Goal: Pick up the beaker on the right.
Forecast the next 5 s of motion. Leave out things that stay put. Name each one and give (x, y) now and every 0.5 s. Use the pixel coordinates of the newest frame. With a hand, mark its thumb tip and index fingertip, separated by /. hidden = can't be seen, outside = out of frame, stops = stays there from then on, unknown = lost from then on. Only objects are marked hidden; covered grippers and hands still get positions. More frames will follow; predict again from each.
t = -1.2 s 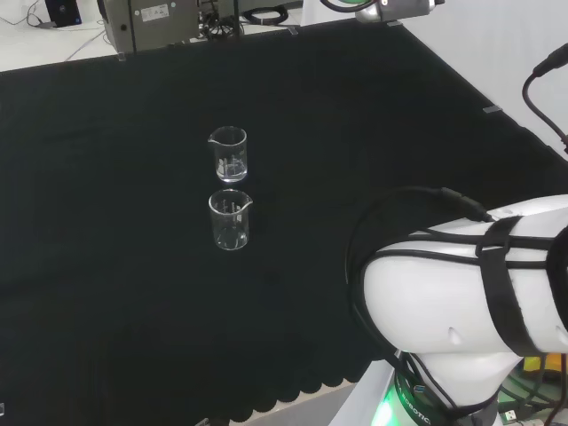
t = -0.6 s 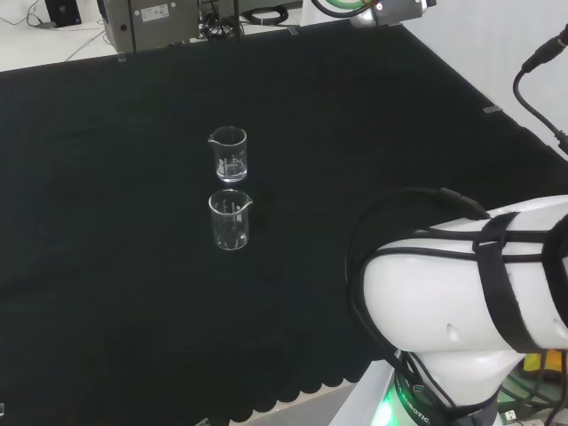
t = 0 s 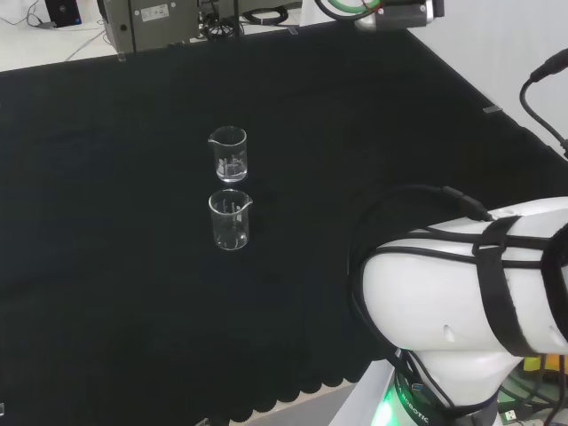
five-fingered robot hand: outside outside (316, 45)/(331, 5) (299, 71)/(308, 27) (277, 87)/(280, 41) (267, 98)/(268, 55) (263, 116)/(261, 76) (254, 128)/(249, 88) (256, 134)/(248, 95) (251, 139)/(241, 103) (243, 147)/(234, 108)

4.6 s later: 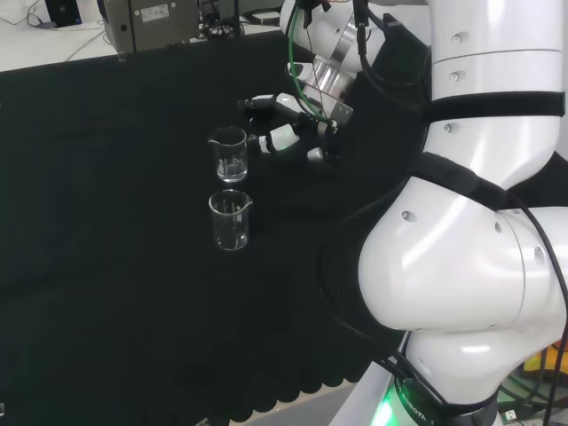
clear glass beaker: (230, 154) (230, 154) (230, 154) (230, 154) (230, 155) (229, 156) (228, 155) (227, 156) (228, 147) (243, 133) (265, 118)
five-fingered robot hand: (249, 140)/(240, 105) (241, 148)/(233, 109) (235, 155)/(225, 114) (229, 160)/(219, 118) (223, 161)/(215, 120) (218, 162)/(211, 125) (214, 162)/(211, 130) (211, 166)/(213, 134) (212, 162)/(215, 127) (228, 150)/(228, 111) (252, 137)/(249, 95)

